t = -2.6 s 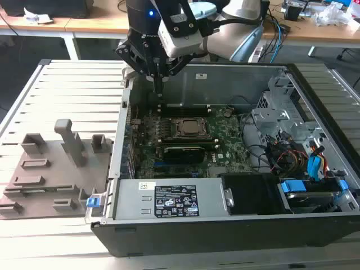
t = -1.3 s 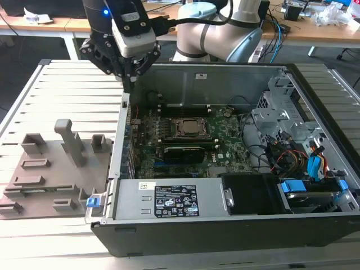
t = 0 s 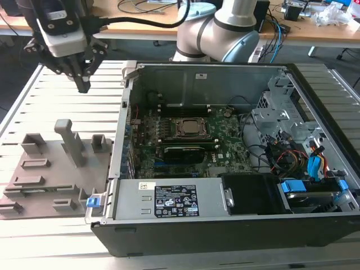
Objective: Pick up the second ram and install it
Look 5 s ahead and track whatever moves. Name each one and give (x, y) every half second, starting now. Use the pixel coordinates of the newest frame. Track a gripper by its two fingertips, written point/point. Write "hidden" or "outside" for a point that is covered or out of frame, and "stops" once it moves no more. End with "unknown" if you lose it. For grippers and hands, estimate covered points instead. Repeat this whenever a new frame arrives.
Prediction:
gripper: (86, 100)/(86, 100) (70, 101)/(70, 101) (59, 101)/(59, 101) (41, 102)/(41, 102) (32, 110)/(31, 110) (25, 116)/(25, 116) (22, 121)/(21, 121) (18, 126)/(17, 126) (13, 134)/(12, 134) stops

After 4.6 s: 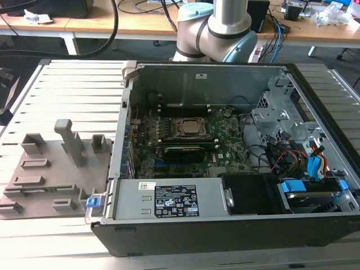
gripper: (13, 134)/(12, 134) (13, 134)/(12, 134) (12, 134)/(12, 134) (11, 133)/(11, 133) (10, 133)/(10, 133) (9, 133)/(9, 133) (8, 133)/(8, 134) (7, 134)/(7, 134) stops

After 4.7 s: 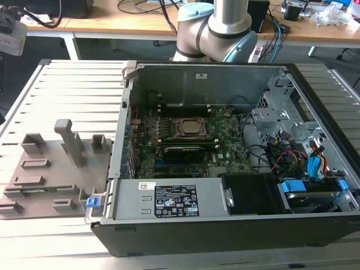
gripper: (6, 134)/(5, 135) (5, 135)/(5, 135) (4, 136)/(4, 136) (5, 135)/(4, 136) (8, 130)/(0, 142) (8, 131)/(1, 143) (10, 133)/(3, 146) (12, 135)/(5, 148) (13, 137)/(7, 149) (15, 140)/(9, 152) (18, 143)/(11, 155)

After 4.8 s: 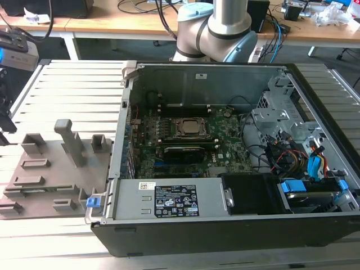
gripper: (17, 142)/(11, 154) (19, 144)/(12, 156) (20, 145)/(13, 157) (21, 148)/(15, 159) (24, 150)/(18, 162) (26, 153)/(20, 165) (29, 158)/(23, 170) (31, 163)/(26, 174) (32, 166)/(27, 177) (35, 171)/(30, 182) (37, 174)/(32, 186)

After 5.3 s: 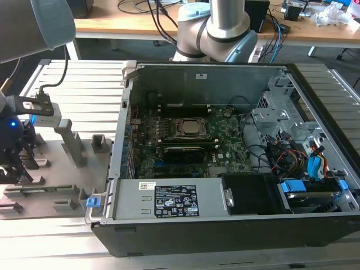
gripper: (38, 175)/(33, 187) (39, 178)/(34, 189) (40, 181)/(35, 192) (40, 188)/(36, 199) (42, 190)/(38, 201) (45, 191)/(41, 203) (47, 190)/(44, 201) (47, 190)/(44, 200) (46, 194)/(45, 196) stops

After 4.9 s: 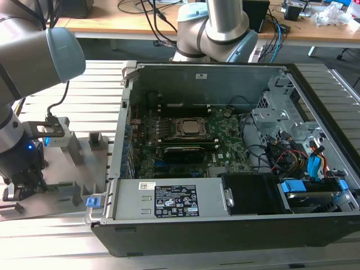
green RAM stick: (40, 188) (40, 188) (40, 188) (39, 187) (38, 185) (37, 183) (36, 182) (35, 181) (34, 179) (33, 178) (33, 177)
gripper: (46, 194)/(45, 196) (46, 194)/(45, 196) (45, 193)/(45, 195) (45, 193)/(44, 194) (44, 191)/(43, 193) (42, 189)/(42, 191) (41, 188)/(41, 190) (40, 187)/(40, 189) (40, 186)/(39, 188) (38, 184)/(37, 186) (37, 183)/(37, 185)

